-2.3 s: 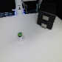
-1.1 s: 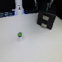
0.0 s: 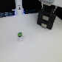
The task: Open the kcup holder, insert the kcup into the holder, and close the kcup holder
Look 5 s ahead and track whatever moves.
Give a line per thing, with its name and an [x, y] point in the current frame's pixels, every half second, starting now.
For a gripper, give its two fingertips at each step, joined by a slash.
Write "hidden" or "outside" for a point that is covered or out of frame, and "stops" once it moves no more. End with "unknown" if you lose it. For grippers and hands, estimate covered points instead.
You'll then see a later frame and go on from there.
black k-cup drawer with beige handle: [46, 17] [46, 17] [46, 17] [46, 17] [46, 17] [46, 18] [46, 20] [45, 21] [45, 22] [45, 23] [45, 23]
robot gripper: [43, 12]/[51, 15] [43, 16]/[51, 19] [42, 18]/[50, 21] [42, 19]/[49, 21] [42, 20]/[49, 22] [42, 21]/[48, 23] [41, 24]/[48, 27] [40, 27]/[47, 29] [39, 28]/[47, 32] [38, 30]/[46, 34] [36, 27]/[45, 33]

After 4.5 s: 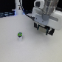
robot gripper: [38, 30]/[46, 34] [36, 27]/[45, 33] [35, 24]/[42, 32] [32, 24]/[37, 34] [28, 25]/[31, 36] [24, 27]/[26, 38] [21, 29]/[22, 40] [19, 32]/[20, 42] [20, 34]/[20, 41] [20, 34]/[20, 40] [20, 33]/[20, 39]

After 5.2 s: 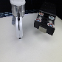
white k-cup with green lid: [20, 37] hidden hidden hidden [22, 31] [27, 24] [33, 16] [37, 13] [40, 13] [42, 13] [43, 14]
robot gripper: [20, 32]/[20, 39] [20, 32]/[20, 41] [20, 32]/[20, 41] [20, 34]/[20, 39] [22, 29]/[22, 34] [26, 19]/[28, 24] [32, 12]/[35, 15] [36, 9]/[40, 11] [38, 9]/[42, 12] [40, 10]/[45, 12] [41, 10]/[46, 12]

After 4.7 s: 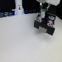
white k-cup with green lid: [43, 13] [43, 14] [45, 15] [46, 16] [47, 17] [46, 16] [46, 16] [45, 16] [45, 16] [46, 17] [45, 18]
robot gripper: [41, 10]/[46, 12] [41, 10]/[46, 12] [43, 11]/[48, 13] [44, 12]/[49, 14] [45, 13]/[50, 15] [44, 12]/[49, 14] [44, 12]/[49, 14] [43, 12]/[48, 14] [43, 13]/[48, 15] [44, 13]/[49, 15] [43, 15]/[48, 17]

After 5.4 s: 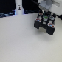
black k-cup drawer with beige handle: [45, 23] [45, 23] [45, 23] [45, 23] [45, 23] [45, 23] [45, 23] [45, 23] [46, 21] [46, 19] [46, 18]
robot gripper: [43, 17]/[48, 19] [43, 16]/[50, 19] [42, 16]/[51, 19] [41, 15]/[52, 19] [39, 20]/[51, 23] [39, 25]/[51, 29] [40, 31]/[51, 35] [40, 32]/[50, 33] [41, 29]/[50, 30] [44, 26]/[51, 26] [46, 23]/[52, 23]

